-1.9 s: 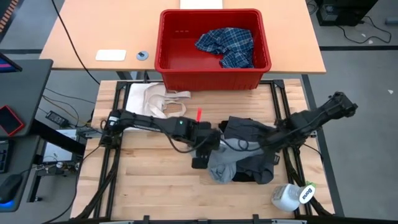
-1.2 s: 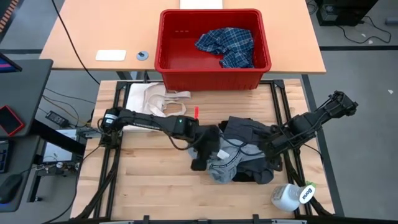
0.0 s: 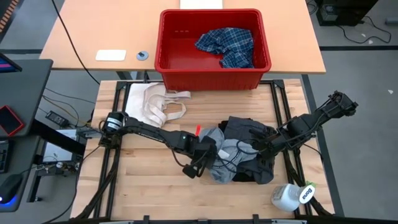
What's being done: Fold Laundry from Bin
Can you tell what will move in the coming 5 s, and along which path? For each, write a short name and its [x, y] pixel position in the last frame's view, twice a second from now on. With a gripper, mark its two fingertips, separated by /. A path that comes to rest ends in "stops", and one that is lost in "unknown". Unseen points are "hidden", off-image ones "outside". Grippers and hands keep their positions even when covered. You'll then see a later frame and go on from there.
robot's left gripper: [208, 160]/[205, 163] [212, 165]/[210, 167] [223, 157]/[223, 157] [225, 152]/[225, 152] [225, 149]/[225, 150] [226, 151]/[223, 160] [231, 142]/[229, 150] [237, 145]/[234, 152] [235, 151]/[231, 156] [232, 154]/[227, 160] [232, 145]/[228, 151]
robot's right gripper: [254, 159]/[257, 150] [253, 160]/[256, 150] [245, 156]/[247, 147] [228, 159]/[231, 149] [229, 155]/[229, 154] [246, 174]/[246, 174] [250, 179]/[250, 178] [249, 178]/[249, 178] stops

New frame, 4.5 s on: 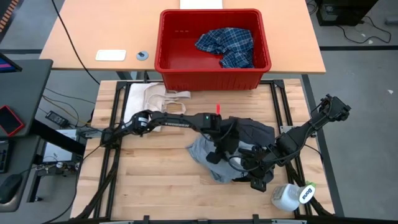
grey-blue t-shirt: [222, 157] [221, 157] [221, 156] [218, 157] [216, 157] [215, 157] [215, 157] [215, 157] [214, 157] [213, 157] [210, 156]
robot's left gripper: [232, 154]/[227, 160] [232, 145]/[228, 151] [227, 146]/[226, 149] [209, 144]/[208, 145] [213, 140]/[210, 146] [211, 146]/[204, 154] [220, 154]/[214, 159] [215, 154]/[211, 158] [204, 152]/[204, 152] [187, 147]/[187, 147] [183, 145]/[183, 145]
robot's right gripper: [248, 177]/[248, 176] [248, 176]/[248, 176] [248, 175]/[248, 175] [252, 159]/[252, 158] [244, 156]/[245, 152] [244, 155]/[244, 151] [242, 155]/[243, 151] [242, 156]/[242, 152] [242, 156]/[243, 152] [224, 154]/[221, 145] [215, 153]/[211, 140]

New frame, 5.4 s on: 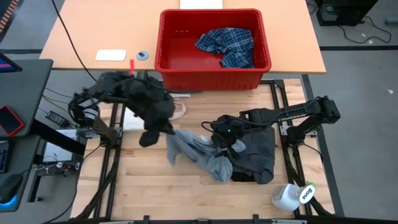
grey-blue t-shirt: [205, 153] [198, 139] [202, 121] [206, 104] [206, 78] [208, 64] [201, 63] [193, 73] [195, 116] [201, 154] [208, 177]
robot's left gripper: [174, 135]/[174, 135] [166, 103]/[166, 103] [157, 98]/[157, 98] [159, 74]/[159, 74] [144, 31]/[144, 31] [133, 16]/[133, 16] [135, 13]/[135, 13] [128, 3]/[128, 3] [130, 72]/[130, 72] [144, 166]/[144, 166] [147, 216]/[147, 216]
robot's right gripper: [215, 158]/[211, 147] [213, 157]/[208, 147] [222, 144]/[222, 143] [241, 104]/[241, 103] [261, 66]/[261, 66] [281, 22]/[282, 21] [249, 44]/[249, 43] [246, 28]/[246, 27] [238, 114]/[238, 113] [255, 192]/[255, 191] outside

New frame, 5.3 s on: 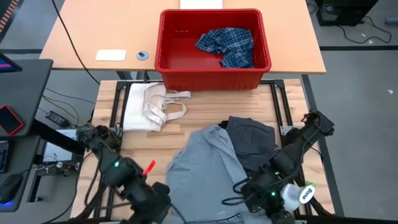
grey-blue t-shirt: [210, 181] [209, 178] [208, 174] [205, 168] [203, 163] [203, 163] [203, 163] [202, 162] [203, 162] [207, 163] [213, 161]
robot's left gripper: outside [167, 220]/[167, 220] [166, 178]/[166, 178] [153, 147]/[153, 147] [151, 134]/[155, 143] [187, 171]/[188, 184] [185, 193]/[185, 202] [189, 191]/[189, 199] [190, 192]/[190, 192] [192, 181]/[192, 181] [197, 171]/[197, 171]
robot's right gripper: outside [284, 215]/[283, 215] [247, 159]/[247, 158] [234, 126]/[234, 125] [239, 121]/[241, 114] [234, 136]/[236, 128] [233, 155]/[236, 147] [232, 160]/[235, 152] [230, 174]/[231, 164] [208, 183]/[209, 171] [203, 174]/[206, 159]

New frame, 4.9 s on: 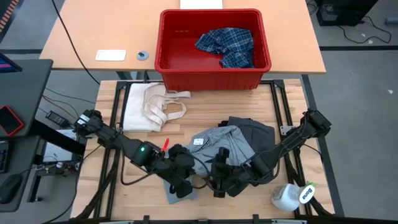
grey-blue t-shirt: [211, 162] [213, 163] [202, 170] [198, 183] [207, 207] [221, 178] [224, 158] [210, 158] [184, 160] [166, 168] [184, 201]
robot's left gripper: [195, 173]/[195, 173] [194, 168]/[194, 168] [169, 172]/[169, 172] [161, 191]/[161, 191] [161, 223]/[161, 223] [171, 156]/[171, 156] [177, 138]/[177, 138] [155, 142]/[155, 142] [135, 147]/[135, 147] [108, 153]/[108, 153] [104, 189]/[103, 189]
robot's right gripper: [203, 178]/[206, 162] [210, 165]/[212, 154] [215, 166]/[215, 164] [232, 156]/[232, 156] [257, 210]/[257, 210] [237, 154]/[237, 153] [238, 136]/[238, 136] [228, 151]/[228, 150] [219, 160]/[219, 160] [194, 174]/[194, 173] [211, 202]/[211, 202]

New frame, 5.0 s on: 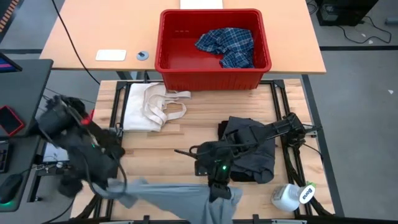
grey-blue t-shirt: [184, 201] [182, 178] [185, 160] [181, 154] [180, 154] [178, 153] [175, 156] [172, 162] [170, 164] stops
robot's left gripper: [104, 189]/[103, 189] [129, 169]/[129, 169] [131, 153]/[131, 153] [135, 138]/[135, 138] [133, 126]/[139, 129] [155, 150]/[157, 157] [163, 169]/[166, 176] [143, 186]/[145, 194] [147, 191]/[149, 198] [146, 188]/[149, 194] [123, 179]/[125, 186]
robot's right gripper: [211, 202]/[211, 202] [214, 156]/[214, 155] [207, 137]/[207, 136] [199, 119]/[199, 117] [203, 116]/[205, 110] [204, 132]/[205, 124] [204, 153]/[205, 144] [210, 162]/[210, 154] [217, 155]/[218, 147] [201, 167]/[201, 159] [196, 163]/[197, 156]

